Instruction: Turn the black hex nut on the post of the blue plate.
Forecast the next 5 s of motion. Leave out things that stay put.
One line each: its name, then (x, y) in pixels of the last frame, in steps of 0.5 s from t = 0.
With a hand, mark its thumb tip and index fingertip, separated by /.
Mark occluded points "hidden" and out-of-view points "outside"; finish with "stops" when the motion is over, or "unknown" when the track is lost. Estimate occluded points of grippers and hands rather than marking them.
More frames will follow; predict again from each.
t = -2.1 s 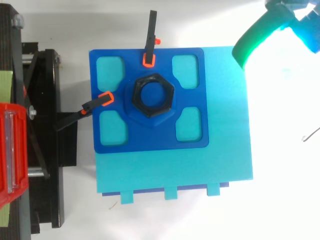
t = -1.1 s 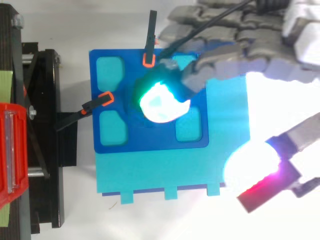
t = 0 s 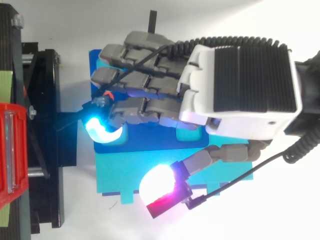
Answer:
five-fingered robot hand: (149, 196)/(97, 133) (154, 190)/(109, 133) (158, 176)/(115, 119) (165, 160)/(118, 111) (172, 140)/(122, 92) (168, 132)/(116, 79) (159, 132)/(100, 77) (150, 180)/(90, 123) (157, 194)/(103, 141) (165, 172)/(116, 124) (174, 141)/(124, 97)

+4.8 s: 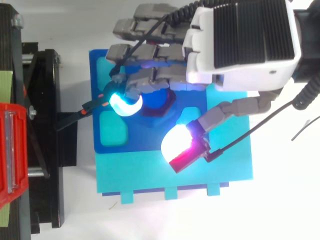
five-fingered robot hand: (169, 153)/(122, 107) (181, 124)/(127, 82) (190, 103)/(143, 64) (173, 141)/(117, 95) (151, 196)/(98, 143) (162, 196)/(114, 147) (169, 179)/(123, 131) (174, 152)/(125, 106) (180, 126)/(126, 82) (174, 147)/(120, 100) (168, 168)/(115, 118)

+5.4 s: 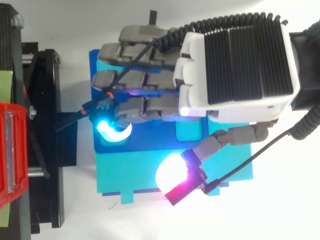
five-fingered robot hand: (163, 185)/(110, 133) (171, 169)/(119, 126) (179, 153)/(127, 120) (184, 135)/(128, 104) (188, 116)/(128, 85) (190, 102)/(136, 63) (183, 110)/(131, 65) (178, 132)/(126, 86) (175, 157)/(126, 109) (175, 161)/(125, 116) (178, 137)/(126, 96)

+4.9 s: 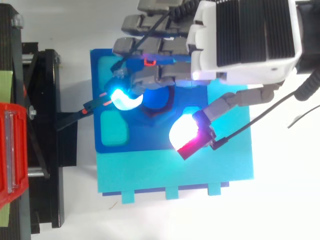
five-fingered robot hand: (177, 142)/(123, 102) (184, 116)/(134, 72) (184, 106)/(133, 59) (176, 139)/(125, 88) (167, 172)/(118, 116) (168, 176)/(121, 122) (171, 167)/(124, 114) (174, 153)/(125, 102) (181, 134)/(131, 86) (186, 123)/(133, 77) (183, 131)/(122, 85)

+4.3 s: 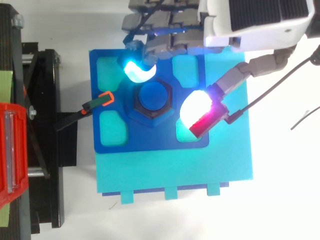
five-fingered robot hand: (187, 120)/(137, 74) (184, 128)/(126, 82) (182, 136)/(116, 90) (173, 157)/(109, 113) (170, 153)/(114, 115) (163, 145)/(109, 108) (163, 140)/(110, 107) (164, 136)/(111, 108) (165, 133)/(114, 109) (166, 132)/(118, 109) (166, 130)/(118, 108)

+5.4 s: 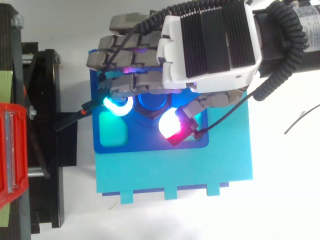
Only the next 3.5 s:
five-fingered robot hand: (166, 129)/(118, 106) (166, 129)/(118, 106) (163, 150)/(110, 113) (203, 146)/(144, 106) (278, 142)/(215, 94) (298, 139)/(233, 88) (309, 138)/(241, 85) (305, 138)/(236, 88)

